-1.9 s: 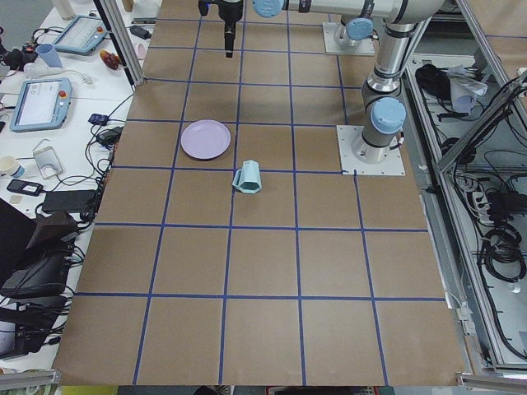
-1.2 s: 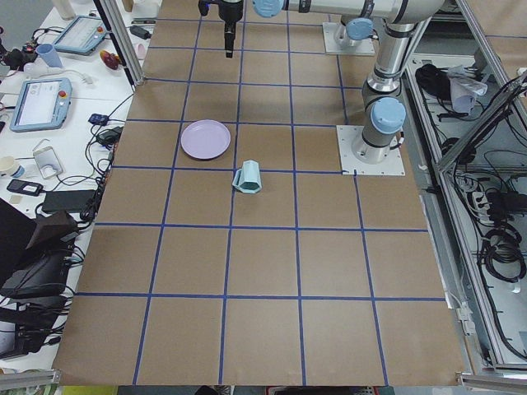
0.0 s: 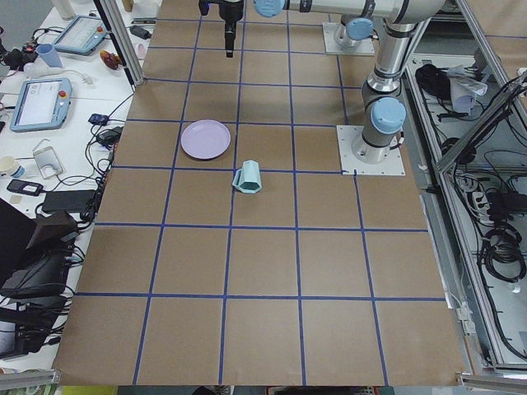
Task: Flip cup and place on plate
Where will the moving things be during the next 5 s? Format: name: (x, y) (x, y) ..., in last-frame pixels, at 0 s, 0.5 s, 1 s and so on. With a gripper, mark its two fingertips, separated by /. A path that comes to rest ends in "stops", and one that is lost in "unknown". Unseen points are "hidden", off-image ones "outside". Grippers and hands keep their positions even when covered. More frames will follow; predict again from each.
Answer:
robot's left gripper: (230, 58)/(231, 42) (230, 59)/(231, 42) (229, 67)/(231, 50) (230, 91)/(230, 73) (234, 116)/(234, 97) (232, 129)/(233, 109) (234, 149)/(237, 128) (236, 165)/(238, 142) (237, 180)/(239, 155) (238, 193)/(240, 168) (240, 204)/(242, 179)

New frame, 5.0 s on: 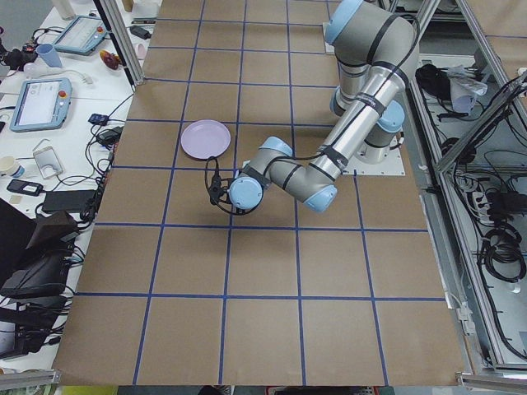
robot's left gripper: (240, 203)/(242, 178) (243, 205)/(243, 181) (246, 201)/(245, 178) (248, 196)/(247, 174) (249, 192)/(248, 172) (250, 189)/(249, 170) (251, 186)/(249, 167) (251, 184)/(249, 165) (251, 183)/(249, 164) (250, 179)/(248, 161) (250, 178)/(248, 160)

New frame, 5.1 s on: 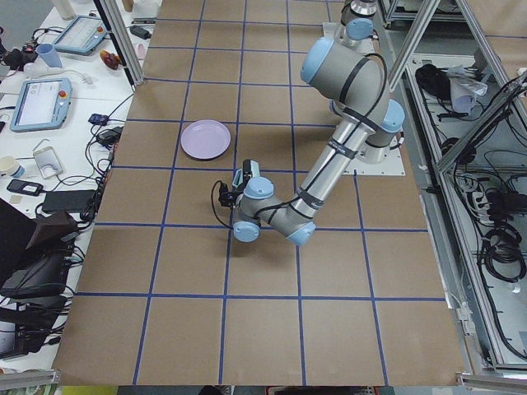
mint green faceted cup: (248, 177) (248, 177) (247, 177) (247, 177) (245, 176) (240, 170) (236, 159) (232, 148) (228, 137) (213, 134) (206, 132)
robot's left gripper: (250, 178)/(248, 160) (249, 178)/(248, 161) (249, 171)/(248, 165) (248, 170)/(248, 166) (246, 166)/(246, 164) (242, 159)/(242, 158) (239, 143)/(239, 141) (239, 133)/(239, 131) (233, 129)/(233, 127) (219, 129)/(219, 128) (211, 126)/(212, 125)

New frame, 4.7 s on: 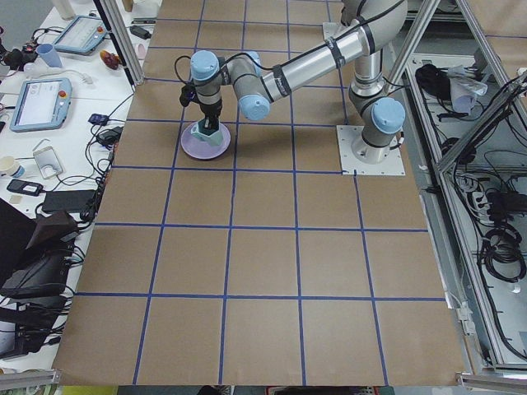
robot's left gripper: (215, 129)/(216, 127) (210, 125)/(210, 124) (209, 126)/(210, 125) (210, 127)/(210, 126) (210, 129)/(211, 128) (211, 131)/(212, 130) (212, 132)/(213, 131) (211, 135)/(216, 129) (208, 134)/(218, 121) (209, 127)/(219, 113) (215, 114)/(224, 100)

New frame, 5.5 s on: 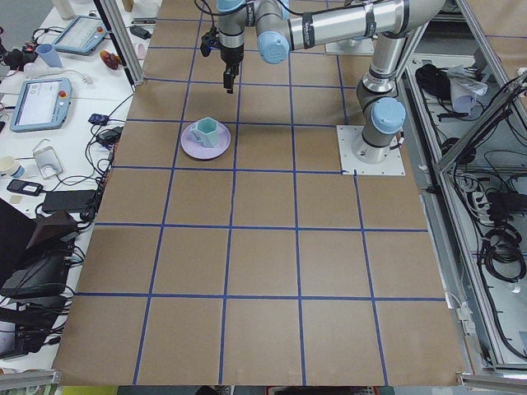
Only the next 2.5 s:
robot's left gripper: (230, 94)/(236, 77) (246, 72)/(247, 54) (241, 60)/(243, 44) (237, 59)/(239, 44) stops

